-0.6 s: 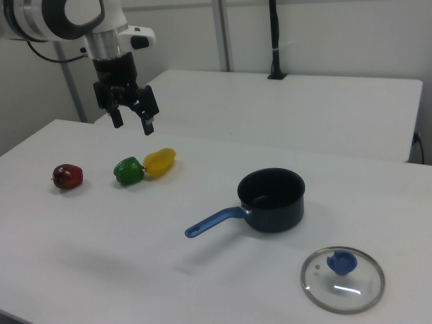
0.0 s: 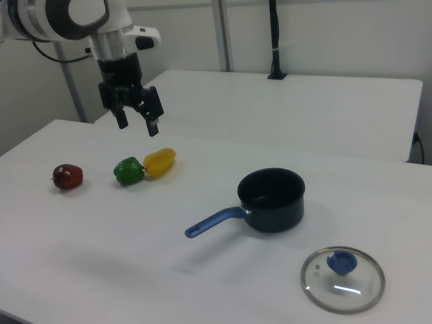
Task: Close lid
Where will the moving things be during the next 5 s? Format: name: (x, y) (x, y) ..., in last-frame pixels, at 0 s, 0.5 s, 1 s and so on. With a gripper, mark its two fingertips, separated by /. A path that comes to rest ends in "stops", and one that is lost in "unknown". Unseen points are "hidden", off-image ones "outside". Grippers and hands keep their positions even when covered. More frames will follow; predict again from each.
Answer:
glass lid with blue knob: (343, 279) (343, 279) (343, 279) (343, 279) (343, 279) (343, 279) (344, 279) (347, 281) (333, 259) (303, 219) (273, 178)
gripper: (158, 135)/(131, 128) (185, 138)/(156, 129) (264, 164)/(234, 151) (327, 216)/(294, 199) (355, 254)/(319, 236) (366, 268)/(330, 250) (370, 280)/(338, 262) (364, 281)/(344, 265) (366, 267)/(346, 252) (322, 205)/(305, 192) (278, 161)/(261, 153)

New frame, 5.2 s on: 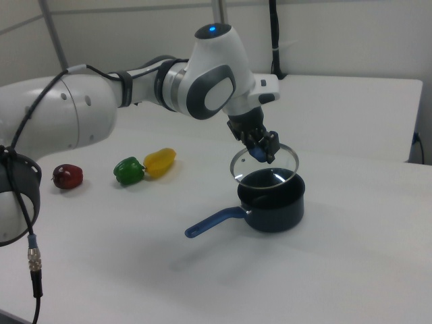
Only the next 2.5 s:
glass lid with blue knob: (264, 165) (267, 174) (270, 182) (271, 185) stops
gripper: (276, 161)/(260, 154) (281, 175)/(265, 167) (282, 180)/(266, 173) (284, 182)/(266, 175) (286, 174)/(260, 164) (207, 146)/(184, 140)

